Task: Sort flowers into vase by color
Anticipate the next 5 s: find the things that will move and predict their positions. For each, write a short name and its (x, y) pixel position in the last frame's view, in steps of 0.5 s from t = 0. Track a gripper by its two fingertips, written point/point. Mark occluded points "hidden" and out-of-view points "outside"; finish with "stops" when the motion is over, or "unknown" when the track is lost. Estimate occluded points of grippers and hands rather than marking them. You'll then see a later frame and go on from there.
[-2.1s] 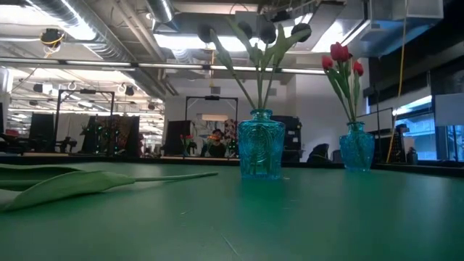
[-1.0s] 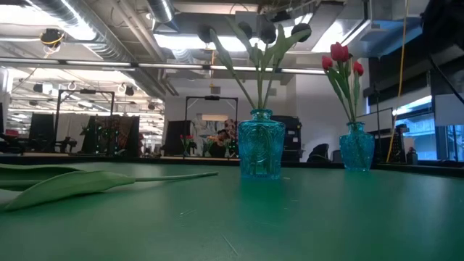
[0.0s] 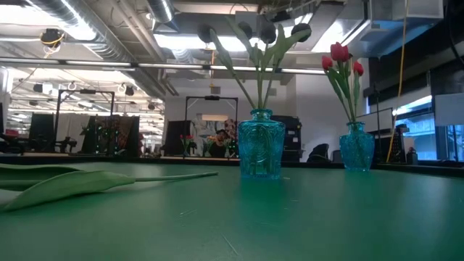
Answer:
red tulip with green leaves: (70, 183) (70, 183) (70, 183) (70, 183) (73, 183) (76, 183) (81, 178) (88, 164) (260, 125) (286, 176) (281, 179)
robot's left gripper: outside outside outside (287, 47)/(317, 24) (109, 90)/(123, 79) (72, 167)/(88, 170) (80, 205)/(85, 208) (0, 180)/outside (278, 134)/(280, 133) (308, 136)/(323, 131) (244, 18)/outside
robot's right gripper: outside outside outside outside outside outside outside outside outside outside outside/(373, 11)

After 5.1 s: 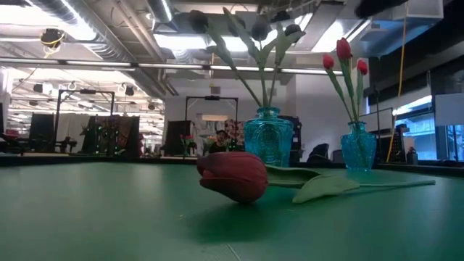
robot's right gripper: outside/(362, 17) (331, 59)/(304, 71) (295, 160)/(277, 155) (291, 207)/(273, 197) (306, 79)/(304, 79) outside outside outside outside outside outside

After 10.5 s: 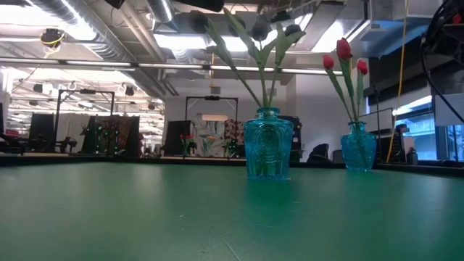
robot's left gripper: (222, 5)/outside (224, 9)/outside (225, 11)/outside (225, 10)/outside (224, 9)/outside (224, 9)/outside (224, 10)/outside (224, 10)/outside (224, 10)/outside (227, 12)/outside (233, 19)/(249, 6)

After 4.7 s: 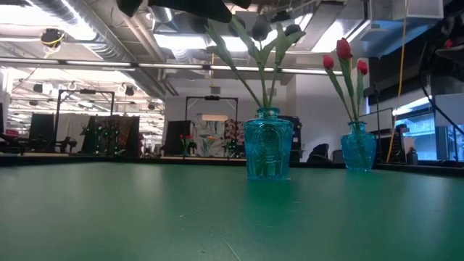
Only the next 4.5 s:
robot's left gripper: (230, 17)/(246, 4) (234, 18)/(250, 6) (243, 47)/(258, 40) (188, 24)/(195, 19) (153, 61)/(154, 53) (121, 56)/(116, 45) (118, 51)/(112, 45) (119, 65)/(119, 64) stops
robot's right gripper: outside outside (385, 66)/(385, 66) (369, 32)/(369, 32) (377, 34)/(377, 34) (358, 72)/(358, 72) (356, 80)/(355, 81) (356, 81)/(355, 82) (356, 79)/(355, 80) (360, 80)/(359, 81)

